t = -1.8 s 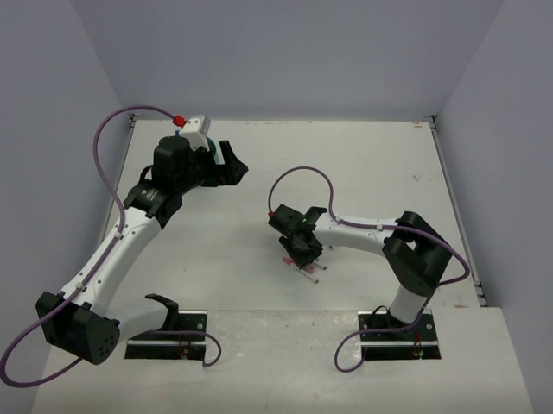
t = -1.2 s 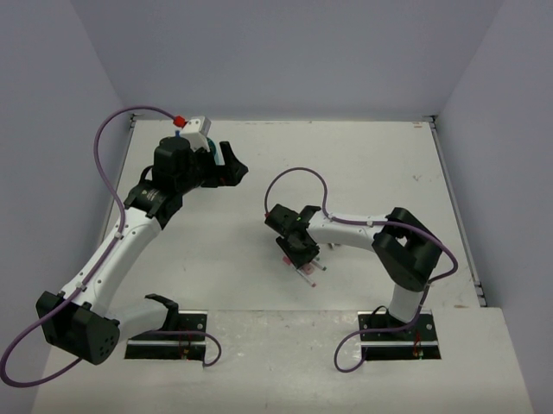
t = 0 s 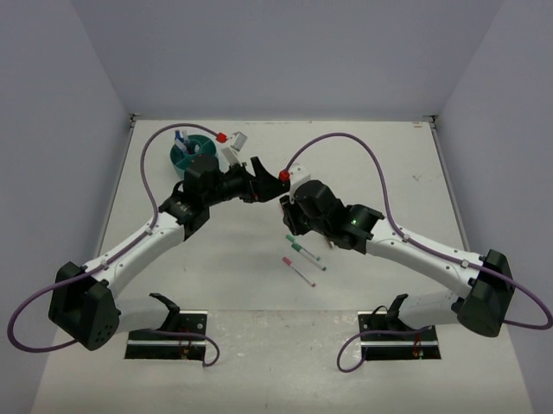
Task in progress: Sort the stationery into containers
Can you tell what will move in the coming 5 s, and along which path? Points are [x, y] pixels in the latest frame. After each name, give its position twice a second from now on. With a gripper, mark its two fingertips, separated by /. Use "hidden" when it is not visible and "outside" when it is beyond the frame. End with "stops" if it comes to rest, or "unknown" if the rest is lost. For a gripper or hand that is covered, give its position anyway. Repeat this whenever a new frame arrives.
pink-capped marker: [299, 272] [299, 272] [299, 272] [299, 272] [299, 272] [299, 272] [298, 272] [296, 273] [275, 246] [263, 210] [252, 174]
robot's left gripper: [273, 186]/[289, 187] [292, 197]/[295, 197] [282, 170]/[284, 169] [205, 119]/[207, 118] [191, 126]/[193, 124] [185, 129]/[207, 117] [187, 106]/[216, 95] [200, 150]/[226, 145] [229, 181]/[248, 180] [264, 194]/[269, 203] [274, 201]/[274, 201]
robot's right gripper: [286, 219]/[292, 215] [289, 210]/[296, 206] [288, 207]/[320, 196] [308, 206]/[341, 201] [308, 207]/[342, 202] [302, 216]/[333, 207] [302, 270]/[310, 264] [299, 279]/[302, 276] [282, 256]/[282, 256] [273, 229]/[273, 229] [272, 228]/[277, 223]

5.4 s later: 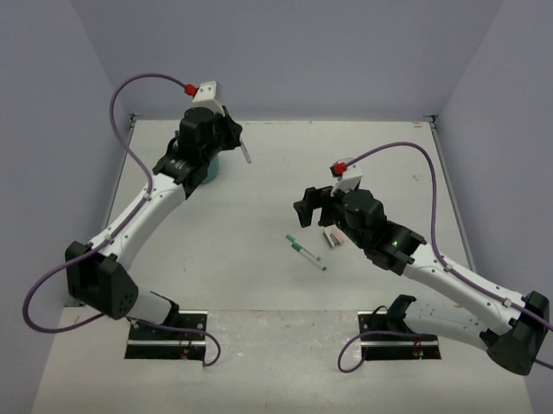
pink-capped marker: [243, 146] hidden [204, 148] [203, 150] [203, 150] [203, 150] [203, 150] [203, 150] [203, 150] [203, 150] hidden
green-capped marker: [308, 257] [308, 257] [308, 257] [308, 257] [308, 257] [308, 258] [299, 254] [287, 235] [285, 221] [268, 186] [229, 137]
robot's left gripper: [238, 128]/[239, 128] [195, 120]/[196, 120] [198, 119]/[202, 119] [190, 130]/[218, 125] [200, 128]/[229, 126] [208, 146]/[236, 145] [209, 147]/[237, 146] [259, 182]/[270, 186] [285, 197]/[286, 202] [280, 158]/[281, 158] [202, 121]/[203, 121]
robot's right gripper: [295, 204]/[325, 195] [299, 209]/[329, 201] [295, 216]/[325, 206] [302, 232]/[315, 225] [306, 251]/[309, 248] [303, 257]/[308, 254] [301, 258]/[302, 257] [282, 215]/[283, 214] [282, 217]/[283, 216] [284, 209]/[307, 194] [310, 199]/[340, 195]

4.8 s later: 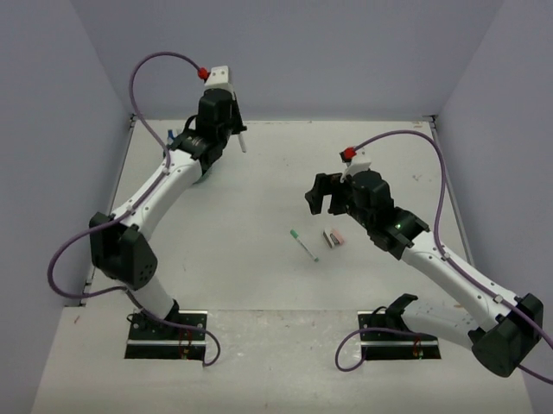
green-capped marker: [239, 134] [217, 140] [205, 148] [205, 148] hidden hidden [205, 148] [205, 148] [205, 148] [205, 148] hidden
light green-capped marker: [304, 246] [304, 246] [304, 246] [304, 246] [303, 246] [292, 232] [279, 216] [247, 177] [209, 133] [207, 139] hidden
robot's left gripper: [236, 116]/[237, 116] [194, 112]/[195, 112] [199, 124]/[205, 123] [200, 121]/[226, 116] [208, 125]/[239, 122] [241, 169]/[262, 174] [278, 188]/[280, 200] [281, 186]/[281, 186] [210, 110]/[210, 110] [195, 111]/[196, 111] [195, 123]/[205, 123]
robot's right gripper: [307, 195]/[337, 190] [305, 205]/[334, 200] [300, 216]/[328, 209] [310, 241]/[326, 234] [306, 253]/[312, 249] [290, 233]/[291, 233] [277, 220]/[278, 219] [278, 220]/[283, 212] [304, 194]/[333, 186] [300, 201]/[328, 193] [307, 199]/[337, 192]

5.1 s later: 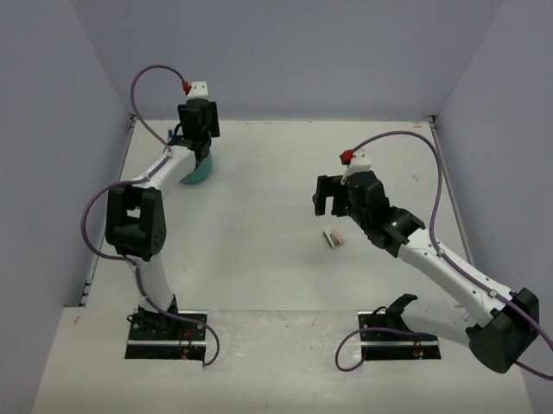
small pink stapler: [334, 238] [334, 238] [332, 238] [322, 226] [304, 203] [281, 182] [247, 166] [213, 149] [193, 144] [189, 151] [185, 158]
robot's left gripper: [193, 125]/[210, 124] [187, 112]/[219, 107] [215, 146]/[241, 148] [231, 169]/[252, 170] [276, 178]/[283, 182] [286, 182]/[292, 184] [288, 178]/[292, 180] [222, 139]/[229, 139] [185, 135]/[191, 140] [189, 148]/[192, 154] [187, 152]/[190, 158]
robot's right gripper: [315, 197]/[345, 193] [325, 233]/[342, 229] [326, 246]/[342, 241] [319, 235]/[329, 232] [295, 198]/[305, 194] [285, 196]/[295, 192] [282, 198]/[295, 192] [311, 192]/[343, 187] [314, 199]/[344, 193] stops

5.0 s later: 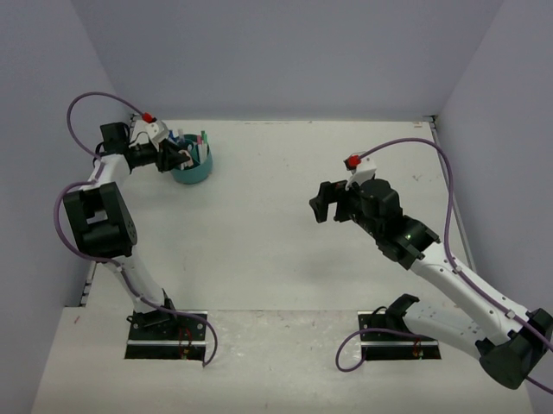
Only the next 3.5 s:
robot's left gripper: [187, 152]/[190, 157] [186, 152]/[189, 157] [186, 153]/[189, 157] [182, 146]/[189, 154] [160, 120]/[190, 136] [117, 192]/[152, 180] [133, 206]/[167, 196] [131, 207]/[165, 196]
robot's right gripper: [311, 201]/[341, 193] [309, 203]/[338, 195] [307, 205]/[335, 196] [306, 205]/[334, 195] [311, 201]/[340, 192] [354, 180]/[389, 180] [366, 194]/[401, 197] [368, 196]/[403, 201]

